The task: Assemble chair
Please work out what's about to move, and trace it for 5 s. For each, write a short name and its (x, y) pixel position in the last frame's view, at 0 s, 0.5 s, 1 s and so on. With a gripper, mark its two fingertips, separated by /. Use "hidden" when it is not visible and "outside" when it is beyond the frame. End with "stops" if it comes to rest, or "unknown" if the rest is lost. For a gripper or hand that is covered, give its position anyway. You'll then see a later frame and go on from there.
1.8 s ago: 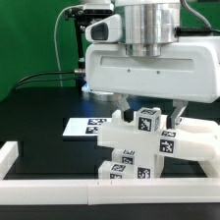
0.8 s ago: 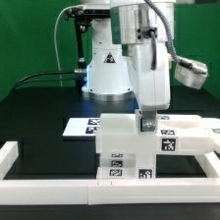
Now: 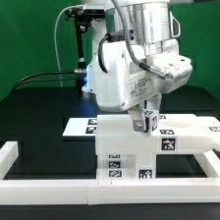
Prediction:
gripper: (150, 124)/(143, 129) (150, 120)/(147, 131) (146, 118)/(161, 129) (130, 119)/(166, 126) (129, 121)/(169, 127) (137, 122)/(151, 127) (135, 123)/(140, 128) (138, 122)/(140, 128) (139, 122)/(141, 128) (138, 121)/(142, 130) (137, 120)/(142, 134)

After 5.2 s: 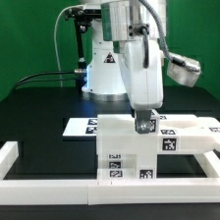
gripper: (137, 118)/(143, 131) (141, 115)/(154, 128) (140, 117)/(153, 131) (126, 119)/(164, 127) (129, 125)/(174, 127) (138, 125)/(156, 128) (136, 125)/(153, 128) (130, 124)/(160, 130) (126, 103)/(166, 108) (129, 95)/(169, 99) (157, 87)/(194, 89)

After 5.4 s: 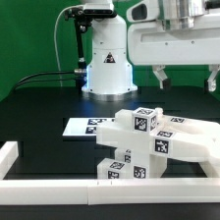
white tagged cube nut: hidden hidden hidden hidden hidden hidden hidden (188, 119) (150, 109) (117, 117) (81, 127)
gripper: (164, 89)/(201, 90) (189, 97)/outside (184, 109)/(215, 113) (183, 113)/(214, 117) (190, 129)/(218, 135) (198, 133)/outside (204, 134)/outside (177, 119)/(195, 121) (151, 110)/(168, 111) (99, 118)/(115, 119) (78, 126)/(94, 127)

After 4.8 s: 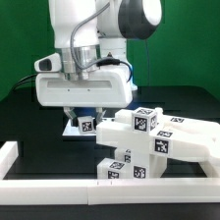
white tagged cube nut: (86, 125) (69, 130) (47, 135) (55, 136) stops
gripper: (78, 126)/(94, 127) (53, 132)/(68, 133) (46, 135)/(59, 137) (45, 135)/(65, 138) (45, 129)/(75, 128) (36, 130)/(67, 128) (39, 132)/(69, 129) (33, 140)/(62, 138) (41, 135)/(69, 136) (44, 134)/(71, 135) (52, 135)/(64, 136)

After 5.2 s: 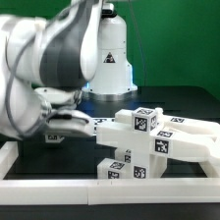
white tagged cube nut: (55, 134) (50, 133) (49, 133) (50, 134) (50, 135) (50, 135) (50, 135) (50, 135) (50, 135) (50, 135) (51, 127)
gripper: (50, 133)/(62, 134) (45, 130)/(57, 130) (42, 139)/(54, 140) (41, 135)/(53, 137) (36, 135)/(61, 139) (39, 132)/(67, 132) (29, 140)/(58, 139) (35, 135)/(63, 135) (35, 133)/(62, 133) (43, 133)/(59, 134) (45, 130)/(57, 131)

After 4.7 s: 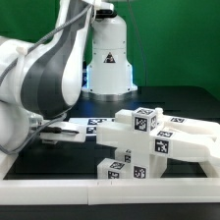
white tagged cube nut: (50, 135) (52, 122) (53, 110) (92, 75) (112, 69) (126, 69) (149, 86) (158, 97) (159, 99) (158, 104) (158, 106)
gripper: (45, 133)/(57, 134) (46, 116)/(58, 116) (48, 109)/(61, 108) (85, 77)/(100, 76) (103, 73)/(119, 72) (122, 71)/(139, 70) (153, 99)/(169, 97) (156, 101)/(173, 100) (155, 103)/(172, 102) (149, 108)/(165, 108) (151, 109)/(168, 109)

